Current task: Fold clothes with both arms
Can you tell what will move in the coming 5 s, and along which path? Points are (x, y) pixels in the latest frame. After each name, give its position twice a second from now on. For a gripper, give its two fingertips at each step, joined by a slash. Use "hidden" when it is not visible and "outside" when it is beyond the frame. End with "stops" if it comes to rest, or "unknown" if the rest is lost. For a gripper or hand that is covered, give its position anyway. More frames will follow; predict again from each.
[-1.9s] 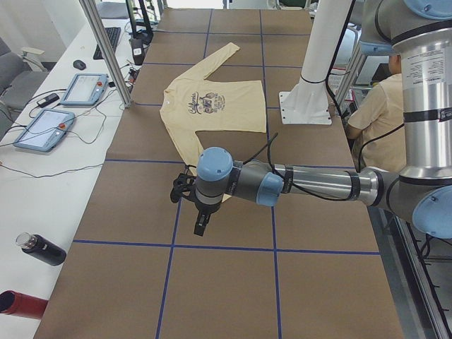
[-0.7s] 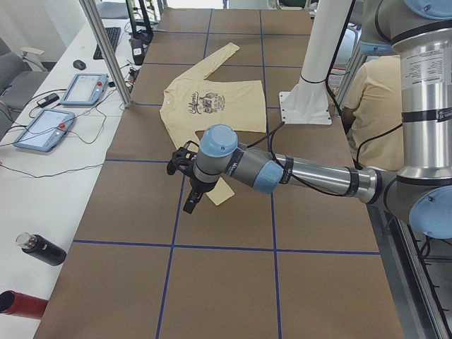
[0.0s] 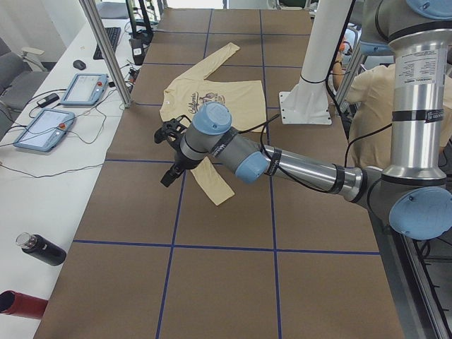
robot's left gripper: (167, 184)/(184, 167) (161, 176)/(180, 160) stops
robot's right gripper: outside (216, 5)/outside (218, 23)/(217, 18) (221, 37)/(222, 33) (227, 43)/(227, 38) (229, 46)/(229, 41) (229, 47)/(230, 42) (229, 46)/(230, 43) (229, 45)/(229, 45) (226, 45)/(226, 44) (209, 42)/(209, 42)

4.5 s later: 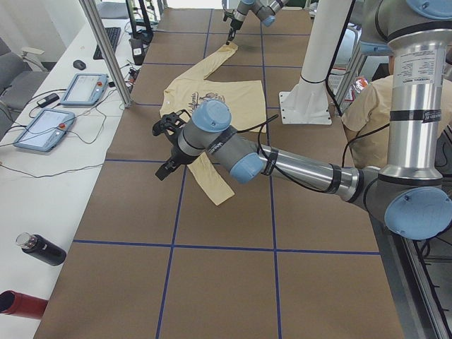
robot's left gripper: (161, 177)/(180, 161) (161, 177)/(180, 161) (161, 177)/(180, 161) (161, 178)/(180, 162) (161, 178)/(180, 162) (161, 178)/(180, 162) (161, 178)/(180, 162) (161, 178)/(180, 162) (169, 173)/(186, 157) (182, 178)/(194, 162) (189, 199)/(200, 182)
robot's right gripper: (227, 45)/(227, 45) (209, 42)/(209, 42) (188, 41)/(188, 41) (170, 58)/(170, 58) (166, 83)/(166, 83) (174, 101)/(174, 101) (178, 108)/(180, 105) (173, 101)/(178, 91) (171, 72)/(175, 62) (189, 38)/(189, 29) (210, 20)/(206, 12)

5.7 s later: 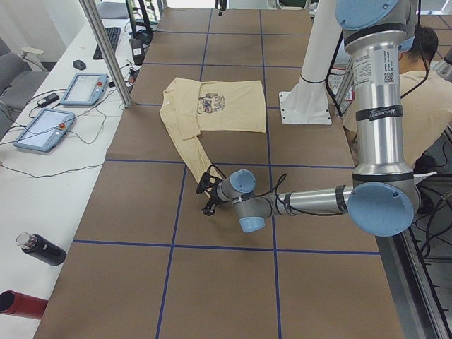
pale yellow long-sleeve shirt: (208, 114) (208, 114) (208, 114) (208, 114) (208, 114) (208, 114) (208, 114) (208, 114) (208, 112) (209, 109) (210, 105)
robot's left gripper: (204, 210)/(210, 194) (208, 206)/(212, 196) (211, 208)/(215, 197) (215, 206)/(218, 197) (216, 206)/(219, 197) (218, 206)/(220, 200) (221, 199)/(221, 199) (221, 187)/(221, 187) (209, 138)/(209, 138) (201, 87)/(201, 87) (192, 63)/(192, 63)

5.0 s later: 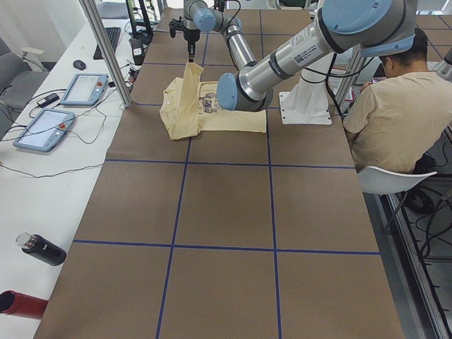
robot's left gripper: (192, 63)/(192, 63) (189, 71)/(189, 71) (192, 69)/(190, 64) (198, 75)/(197, 63) (211, 99)/(213, 86) (224, 120)/(228, 106) (243, 133)/(245, 119) (260, 132)/(261, 119) (265, 133)/(266, 124) stops
robot's right gripper: (218, 18)/(215, 11) (218, 18)/(215, 11) (218, 18)/(215, 11) (217, 21)/(214, 15) (222, 37)/(220, 31) (236, 54)/(236, 47) (246, 65)/(246, 57) (249, 67)/(248, 59) stops

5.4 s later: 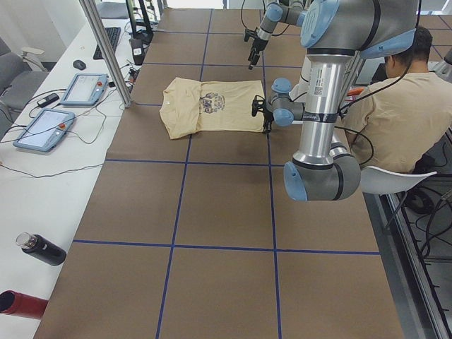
robot's right gripper: (250, 69)/(249, 61) (250, 69)/(249, 61) (250, 70)/(249, 61) (249, 72)/(249, 64) (250, 73)/(250, 65) (254, 77)/(254, 70) (257, 82)/(257, 77) (258, 84)/(258, 79) (259, 84)/(259, 81) stops

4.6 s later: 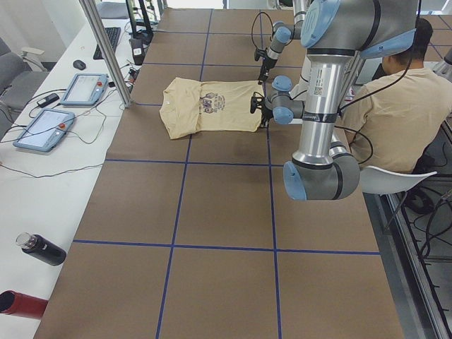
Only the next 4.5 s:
pale yellow long-sleeve shirt: (210, 107) (210, 106) (212, 106) (228, 104) (240, 103) (235, 105) (229, 107) (226, 108) stops
robot's left gripper: (261, 128)/(261, 127) (261, 128)/(261, 127) (261, 121)/(261, 121) (276, 100)/(276, 100) (296, 93)/(296, 92) (267, 105)/(267, 104) (238, 104)/(238, 103) (223, 103)/(223, 103) (210, 119)/(210, 118) (207, 121)/(207, 120)
robot's right gripper: (259, 84)/(259, 81) (259, 83)/(259, 83) (258, 79)/(258, 79) (269, 65)/(269, 65) (289, 56)/(289, 56) (262, 67)/(261, 67) (233, 61)/(233, 61) (220, 60)/(220, 60) (212, 74)/(212, 73) (208, 77)/(208, 76)

